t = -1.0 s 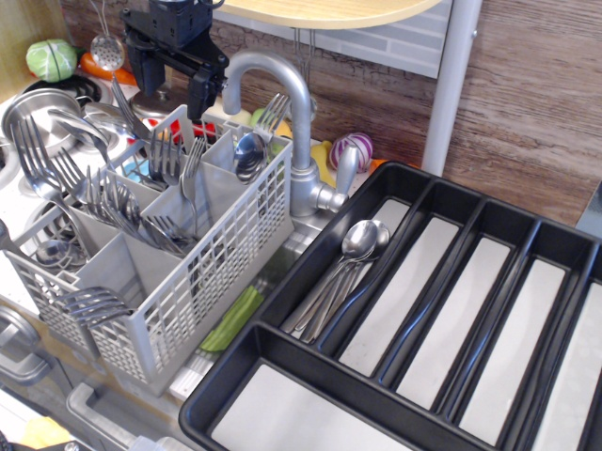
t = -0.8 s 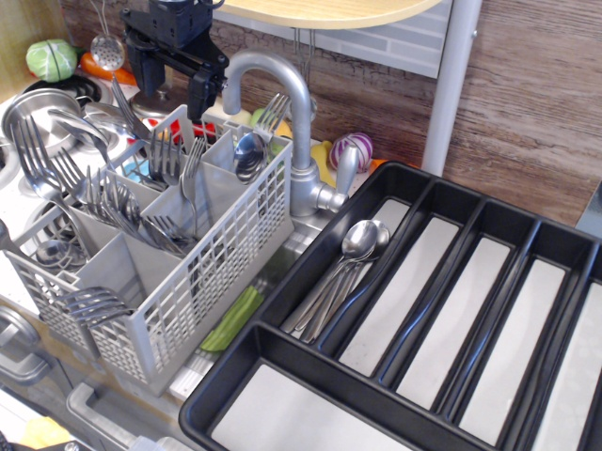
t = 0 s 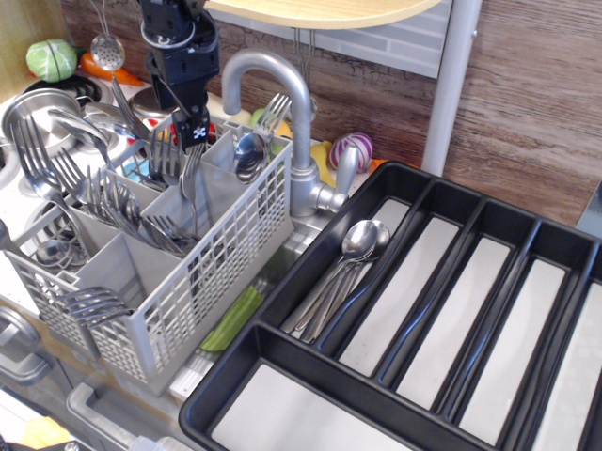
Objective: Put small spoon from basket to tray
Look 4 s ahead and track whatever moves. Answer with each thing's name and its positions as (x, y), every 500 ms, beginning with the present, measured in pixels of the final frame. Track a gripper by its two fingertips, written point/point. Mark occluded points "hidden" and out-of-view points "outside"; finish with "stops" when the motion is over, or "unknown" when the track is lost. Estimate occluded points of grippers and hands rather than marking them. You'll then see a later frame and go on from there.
small metal spoon: (179, 212) (179, 212) (179, 212) (177, 205) (180, 173) (188, 95) (204, 45) (268, 40) (333, 100)
black robot gripper: (171, 118)/(197, 153) (164, 144)/(181, 171) (157, 161)/(165, 176) (159, 157)/(163, 164) (166, 120)/(168, 128) (173, 39)/(176, 45) outside outside (322, 20)/(325, 26)

